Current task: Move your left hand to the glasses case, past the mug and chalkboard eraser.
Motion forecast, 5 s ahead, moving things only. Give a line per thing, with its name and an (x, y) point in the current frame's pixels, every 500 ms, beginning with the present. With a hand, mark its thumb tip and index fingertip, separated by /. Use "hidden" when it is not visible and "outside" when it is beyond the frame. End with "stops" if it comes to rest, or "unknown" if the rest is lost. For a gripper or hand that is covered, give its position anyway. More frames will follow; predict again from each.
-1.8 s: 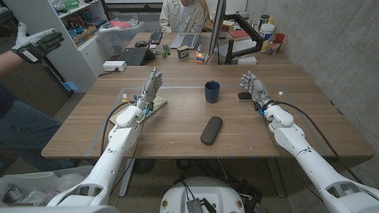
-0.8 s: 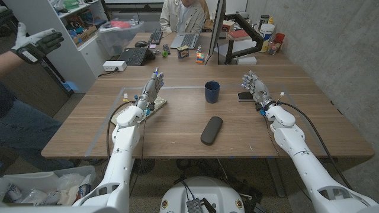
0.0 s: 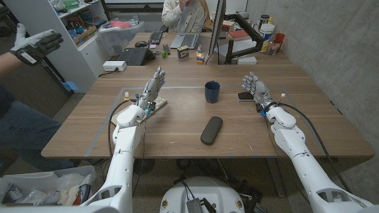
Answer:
left robot hand: (160, 66)/(164, 72) (162, 66)/(166, 70) (165, 65)/(168, 68) (168, 63)/(170, 66) (173, 63)/(174, 65) (176, 64)/(176, 64) (180, 65)/(179, 64) (184, 66)/(183, 65) (187, 67)/(186, 65) (191, 67)/(189, 65) (194, 69)/(191, 65)
seated person's hand: (187, 2)/(189, 1) (189, 14)/(190, 15) outside outside outside outside (158, 27)/(155, 30) outside outside outside outside

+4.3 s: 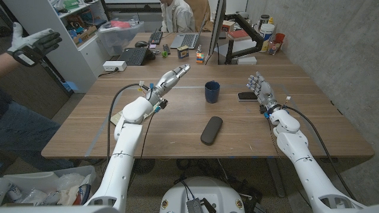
left robot hand: (189, 67)/(188, 64) (193, 68)/(190, 65) (196, 70)/(193, 66) (200, 72)/(197, 66) (204, 74)/(201, 67) (207, 78)/(204, 69) (210, 81)/(207, 71) (214, 85)/(211, 72) (217, 89)/(214, 75) (219, 94)/(217, 79) (221, 97)/(218, 80)
right robot hand: (258, 72)/(250, 76) (258, 72)/(250, 75) (258, 71)/(250, 75) (258, 71)/(251, 74) (259, 70)/(251, 73) (257, 68)/(250, 72) (256, 68)/(249, 71) (254, 67)/(247, 71) stops
operator's right gloved hand: (16, 22)/(52, 29) (16, 22)/(52, 29) (17, 22)/(52, 28) (17, 21)/(53, 28) (18, 20)/(54, 26) (19, 19)/(54, 25) (19, 19)/(54, 24) (20, 19)/(54, 25) (20, 18)/(54, 24) stops

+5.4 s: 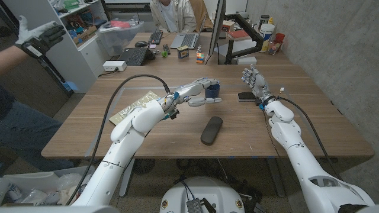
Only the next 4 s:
left robot hand: (221, 100)/(220, 82) (222, 104)/(221, 86) (223, 108)/(223, 90) (224, 111)/(225, 93) (225, 116)/(226, 98) (225, 120)/(227, 102) (225, 123)/(226, 105) (223, 126)/(225, 108) (222, 128)/(223, 110)

